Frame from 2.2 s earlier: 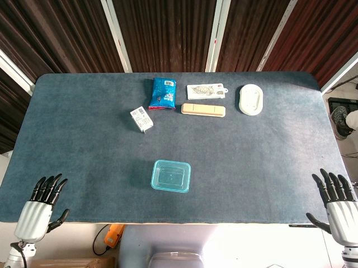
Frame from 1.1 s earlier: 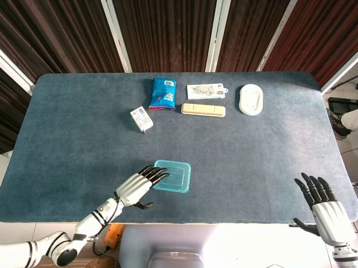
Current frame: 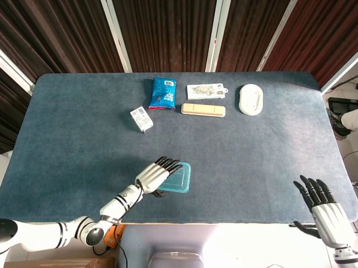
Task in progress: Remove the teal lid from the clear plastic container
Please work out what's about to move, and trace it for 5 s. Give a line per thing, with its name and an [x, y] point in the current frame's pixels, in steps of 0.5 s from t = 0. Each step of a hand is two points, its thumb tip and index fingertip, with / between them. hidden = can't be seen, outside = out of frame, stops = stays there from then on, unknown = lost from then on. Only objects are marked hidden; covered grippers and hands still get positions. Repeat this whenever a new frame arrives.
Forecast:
teal plastic lid: [171, 176] [171, 176] [171, 176] [176, 185] [181, 186] stops
clear plastic container: [171, 176] [171, 176] [171, 176] [176, 186] [181, 186] stops
left robot hand: [165, 193]/[182, 166] [162, 193]/[180, 164] [162, 193]/[177, 163] [165, 202]/[182, 173] [170, 203]/[187, 173] [171, 201]/[186, 171] stops
right robot hand: [294, 222]/[294, 181] [294, 222]/[293, 183] [290, 224]/[288, 184] [265, 218]/[252, 184] [229, 210]/[218, 194] [218, 203]/[208, 190] [208, 199]/[199, 186] [201, 201]/[194, 189] [196, 201]/[189, 191] [193, 202]/[187, 191] [193, 202]/[186, 191]

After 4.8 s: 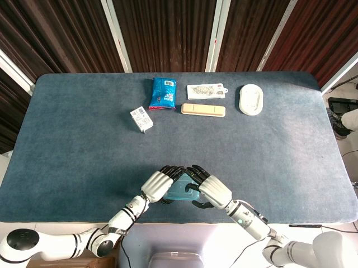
left robot hand: [172, 201]/[185, 170] [172, 201]/[184, 170] [172, 201]/[184, 170] [172, 201]/[184, 170] [171, 201]/[184, 170] [171, 201]/[185, 171] [171, 201]/[185, 172] [171, 202]/[185, 172] [170, 203]/[186, 174] stops
right robot hand: [192, 202]/[186, 191] [194, 202]/[187, 192] [195, 203]/[187, 192] [194, 201]/[187, 189] [194, 200]/[187, 188] [193, 200]/[187, 187] [193, 200]/[186, 186] [193, 199]/[186, 185] [192, 197]/[186, 184] [194, 196]/[189, 186] [190, 193]/[187, 190]

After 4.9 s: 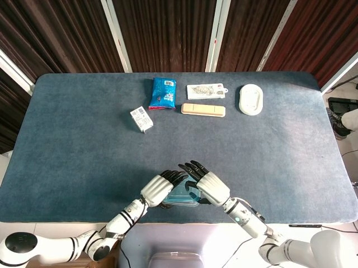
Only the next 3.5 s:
teal plastic lid: [182, 188] [184, 186] [185, 188] [187, 188] [209, 176] [232, 167] [233, 161] [227, 157]
clear plastic container: [182, 190] [183, 188] [189, 193] [200, 205] [202, 207] stops
left robot hand: [172, 205]/[187, 176] [173, 202]/[187, 172] [170, 194]/[182, 168] [163, 188]/[174, 161] [142, 177]/[149, 148] [119, 171]/[123, 141] [103, 170]/[103, 140] [73, 184]/[69, 154]
right robot hand: [190, 194]/[187, 190] [191, 192]/[188, 188] [189, 192]/[187, 188] [194, 185]/[192, 181] [217, 170]/[213, 167] [237, 160]/[234, 156] [240, 159]/[233, 139] [268, 171]/[265, 140]

